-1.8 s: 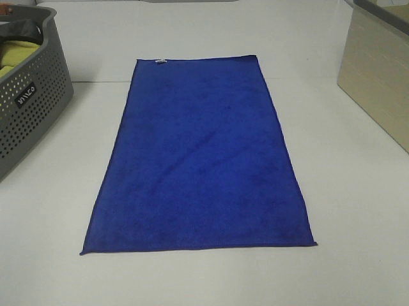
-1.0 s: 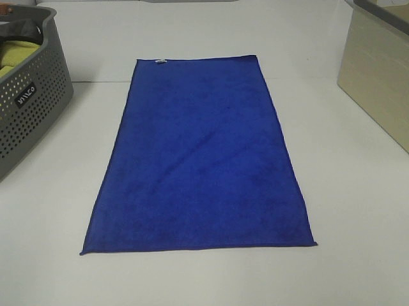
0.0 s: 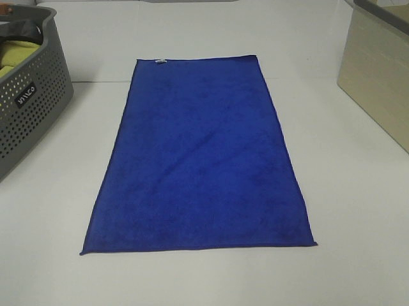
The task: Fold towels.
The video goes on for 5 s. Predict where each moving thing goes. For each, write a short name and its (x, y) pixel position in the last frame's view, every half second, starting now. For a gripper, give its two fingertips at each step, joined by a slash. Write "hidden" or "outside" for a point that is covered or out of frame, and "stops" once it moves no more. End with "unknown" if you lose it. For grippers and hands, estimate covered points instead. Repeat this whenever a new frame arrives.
left gripper: outside outside outside outside outside outside outside (85, 206)/(58, 221) (105, 211)/(78, 223) (132, 209)/(114, 217) (128, 208)/(119, 215)
right gripper: outside outside outside outside outside outside outside (318, 184)/(356, 199) (302, 193)/(335, 209) (278, 199)/(303, 209) (280, 200)/(292, 207)

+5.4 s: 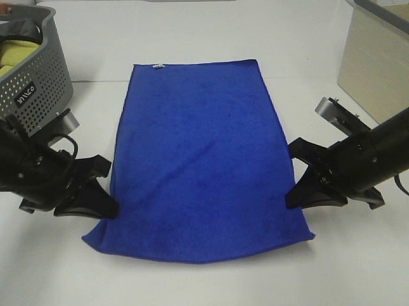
blue towel: (201, 166) (195, 205) (193, 174) (192, 139) (192, 117) (192, 118) (192, 123) stops
left gripper: (118, 209)/(116, 214) (83, 264)/(79, 272) (100, 193)/(95, 199) (120, 113)/(115, 117) (134, 66)/(130, 70) (141, 68)/(133, 74) (149, 71)/(130, 80) (154, 81)/(125, 93) (146, 102)/(115, 114) (130, 107)/(94, 119) (122, 134)/(87, 146)
right gripper: (286, 200)/(288, 205) (308, 254)/(312, 261) (292, 188)/(296, 194) (274, 113)/(277, 117) (261, 70)/(264, 73) (256, 74)/(263, 77) (250, 78)/(271, 85) (246, 89)/(279, 100) (256, 104)/(287, 116) (265, 120)/(298, 134) (263, 121)/(293, 134)

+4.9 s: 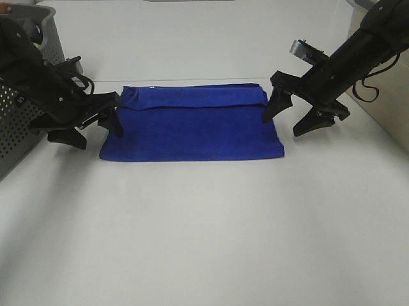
left gripper: (121, 134)/(85, 146) (126, 138)/(103, 146) (131, 142)/(121, 146) (134, 140)/(130, 142) (136, 122)/(132, 125) (138, 105)/(134, 108) (140, 96)/(135, 98) (141, 97)/(135, 100) (144, 95)/(115, 105) (142, 103)/(105, 115) (141, 111)/(111, 121)
right gripper: (263, 120)/(295, 133) (263, 129)/(283, 137) (263, 138)/(271, 142) (264, 137)/(267, 139) (265, 123)/(268, 126) (266, 109)/(269, 112) (265, 104)/(270, 107) (263, 114)/(271, 116) (258, 110)/(291, 120) (258, 107)/(297, 120) (259, 107)/(297, 120)

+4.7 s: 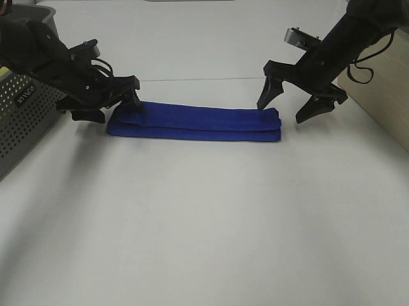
blue towel: (194, 122) (194, 122) (194, 123) (180, 120) (175, 112) (198, 117) (212, 117) stops
left gripper: (140, 108)/(104, 120) (142, 112)/(114, 121) (135, 117)/(130, 119) (120, 101)/(116, 103) (128, 71)/(123, 72) (191, 92)/(186, 94) (230, 85)/(203, 98) (249, 43)/(220, 68) (210, 20)/(183, 44) (174, 4)/(149, 26) (171, 7)/(146, 28)
right gripper: (259, 107)/(297, 120) (259, 106)/(297, 119) (259, 106)/(297, 119) (259, 106)/(297, 119) (258, 108)/(297, 121) (256, 111)/(295, 126) (255, 112)/(294, 128) (253, 80)/(292, 100) (215, 71)/(249, 94) (181, 68)/(212, 92) (183, 80)/(214, 103)

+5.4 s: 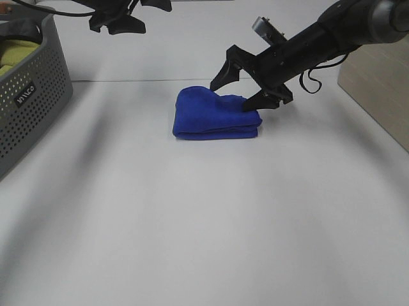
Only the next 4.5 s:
left gripper: (171, 9)/(145, 30) (169, 15)/(143, 35) (170, 27)/(142, 44) outside outside outside outside outside outside outside
right gripper: (212, 88)/(243, 108) (225, 102)/(260, 121) (240, 90)/(281, 103) (265, 48)/(314, 63) (314, 30)/(373, 45) outside outside outside outside outside

